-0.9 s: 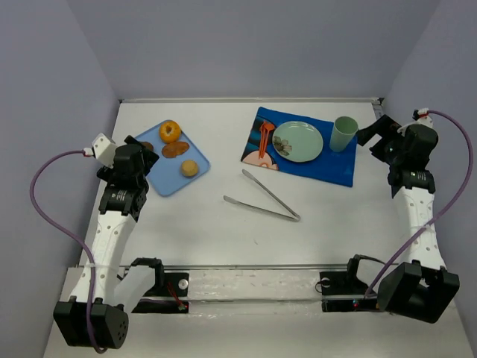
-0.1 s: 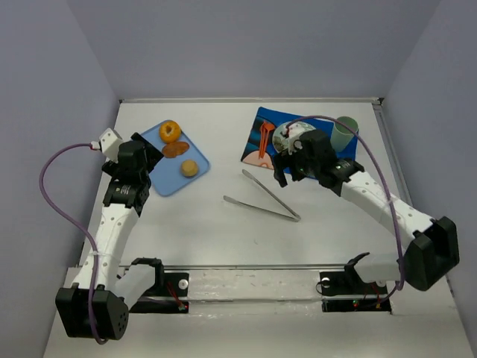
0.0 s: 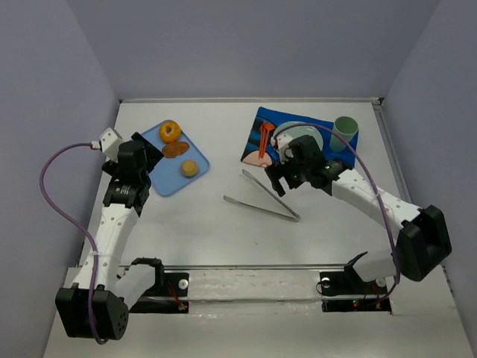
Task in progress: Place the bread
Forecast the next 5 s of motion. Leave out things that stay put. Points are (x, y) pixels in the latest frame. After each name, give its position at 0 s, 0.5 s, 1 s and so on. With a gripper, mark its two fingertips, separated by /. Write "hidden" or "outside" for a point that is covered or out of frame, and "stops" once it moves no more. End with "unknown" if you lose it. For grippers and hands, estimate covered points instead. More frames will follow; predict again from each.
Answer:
metal tongs: (265, 201) (263, 199) (260, 198) (257, 194) (247, 178) (237, 162) (225, 160) (215, 167) (219, 164) (272, 155) (308, 151)
round bread bun: (189, 168) (189, 168) (189, 168) (189, 168) (189, 168) (189, 168) (189, 168) (190, 167) (197, 159) (260, 143) (301, 142)
robot's right gripper: (276, 185)/(296, 171) (279, 215)/(290, 196) (272, 214)/(281, 197) (268, 202)/(268, 201) (246, 158)/(249, 156) (241, 164)/(248, 158) (226, 170)/(234, 161) (219, 174)/(227, 165) (218, 174)/(223, 168) (289, 143)/(298, 142) (305, 158)/(321, 159)

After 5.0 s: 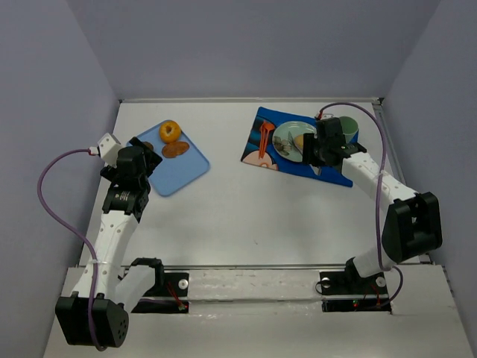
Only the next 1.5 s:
metal tongs: (308, 151) (311, 141) (276, 179) (251, 207)
robot's right gripper: (305, 158)/(320, 159) (308, 148)/(324, 148) (258, 204)/(267, 193) (259, 202)/(276, 185)

